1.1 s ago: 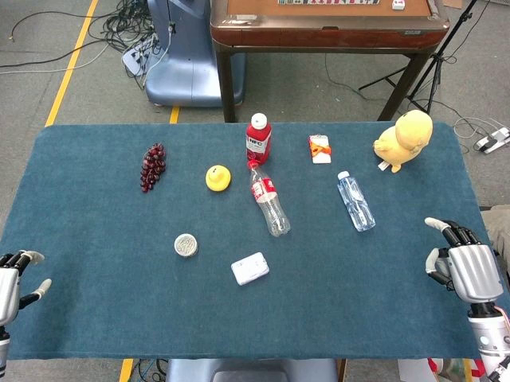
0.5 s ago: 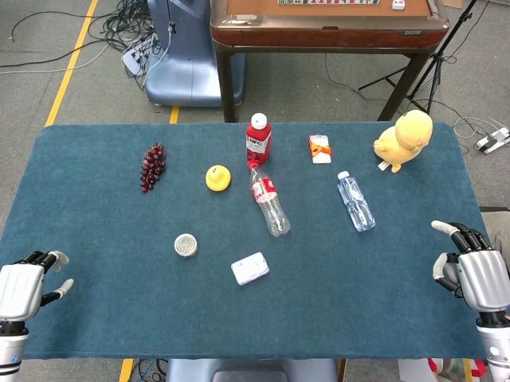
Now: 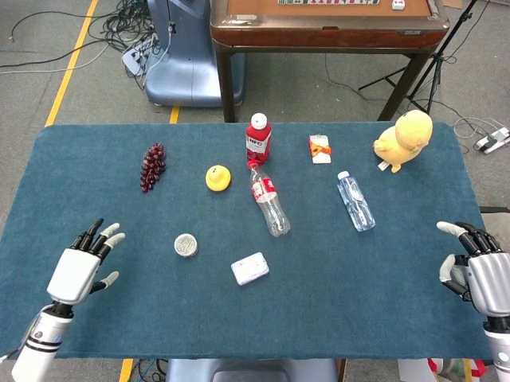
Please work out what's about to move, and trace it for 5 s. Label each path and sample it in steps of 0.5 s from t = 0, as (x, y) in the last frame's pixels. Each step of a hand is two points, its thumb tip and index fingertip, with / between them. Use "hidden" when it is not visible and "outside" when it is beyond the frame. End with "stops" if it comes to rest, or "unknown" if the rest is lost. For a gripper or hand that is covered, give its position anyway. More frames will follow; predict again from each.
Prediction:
small round silver tin: (186, 245) (186, 245) (186, 245) (186, 245) (192, 243) (199, 240) (207, 237) hidden (209, 236) (208, 235) (214, 232)
left robot hand: (117, 274)/(124, 235) (153, 263)/(167, 220) (159, 255)/(175, 213) (171, 255)/(189, 212) (182, 251)/(200, 209) (194, 249)/(213, 207) (208, 246)/(229, 204) (219, 245)/(243, 204) (206, 250)/(230, 208) (199, 244)/(220, 201) (206, 237)/(227, 197)
right robot hand: (453, 255)/(437, 224) (457, 254)/(441, 223) (457, 254)/(441, 223) (458, 254)/(443, 223) (460, 254)/(444, 223) (463, 254)/(447, 222) (464, 255)/(447, 223) (466, 253)/(450, 222) (464, 254)/(447, 222) (465, 253)/(448, 221) (468, 252)/(451, 221)

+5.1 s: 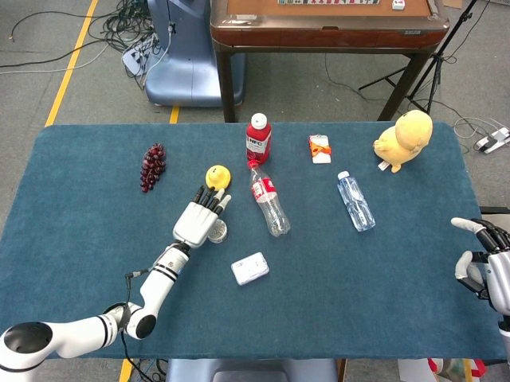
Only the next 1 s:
small round silver tin: (216, 231) (226, 228) (229, 226)
left robot hand: (208, 236)/(229, 196) (222, 233)/(244, 196) (204, 236)/(225, 193)

